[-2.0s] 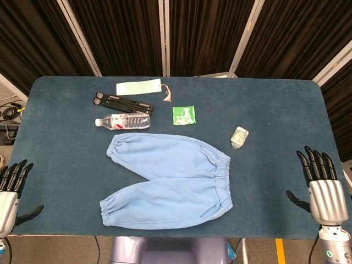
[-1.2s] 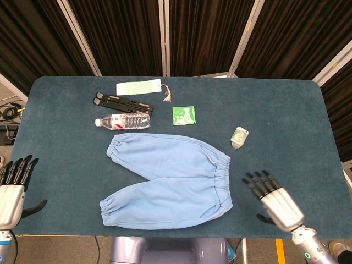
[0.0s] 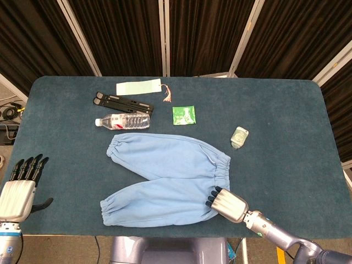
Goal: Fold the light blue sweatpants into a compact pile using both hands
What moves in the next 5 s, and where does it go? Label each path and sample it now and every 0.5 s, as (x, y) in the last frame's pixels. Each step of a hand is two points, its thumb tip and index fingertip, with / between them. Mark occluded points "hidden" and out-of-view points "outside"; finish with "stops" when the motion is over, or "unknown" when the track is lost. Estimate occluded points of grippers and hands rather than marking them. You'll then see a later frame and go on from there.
light blue sweatpants: (172, 180) (171, 179) (171, 179) (171, 179) (171, 179) (171, 182) (171, 197) (172, 195) (171, 182) (176, 175) (175, 174)
left robot hand: (52, 199)/(48, 158) (85, 212)/(93, 193) (101, 229)/(115, 217) (106, 223)/(120, 215) (109, 219)/(118, 213) (101, 219)/(107, 213) (92, 238)/(99, 232) (93, 226)/(99, 220) (102, 186)/(106, 180) (117, 161)/(121, 153) (124, 153)/(130, 142)
right robot hand: (213, 210)/(206, 203) (211, 203)/(205, 195) (210, 202)/(204, 194) (210, 201)/(204, 193) (210, 202)/(205, 194) (214, 211)/(206, 204) (215, 235)/(205, 228) (214, 227)/(206, 220) (217, 195)/(213, 187) (222, 176)/(220, 167) (220, 173)/(216, 162)

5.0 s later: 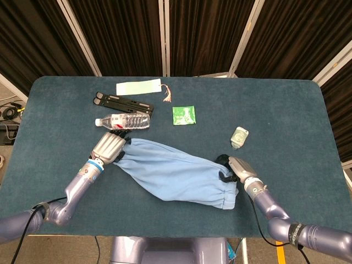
light blue sweatpants: (175, 174) (175, 174) (175, 174) (175, 174) (174, 174) (174, 174) (174, 174) (195, 185) (202, 191) (186, 183) (178, 181)
left robot hand: (124, 153)/(130, 142) (122, 145)/(132, 117) (92, 152)/(96, 122) (62, 172)/(61, 140) (64, 177)/(64, 145) (63, 177)/(62, 145) (63, 177)/(62, 145) (63, 178)/(61, 146) (62, 178)/(61, 145) stops
right robot hand: (220, 173)/(216, 162) (221, 182)/(217, 147) (238, 199)/(218, 173) (227, 205)/(212, 197) (221, 201)/(207, 193) (216, 199)/(203, 190) (216, 200)/(208, 196) (238, 213)/(230, 209) (235, 215)/(227, 211) (196, 196)/(188, 191) (167, 191)/(159, 187)

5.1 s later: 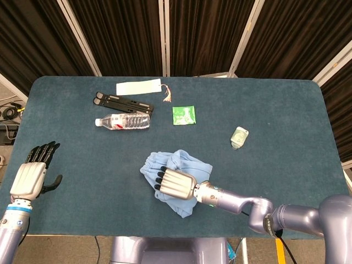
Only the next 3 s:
right robot hand: (163, 190)/(155, 187) (158, 184)/(140, 174) (175, 184)/(153, 168) (182, 181)/(172, 174) (165, 181)/(158, 178) (163, 180)/(155, 176) (200, 171)/(187, 156)

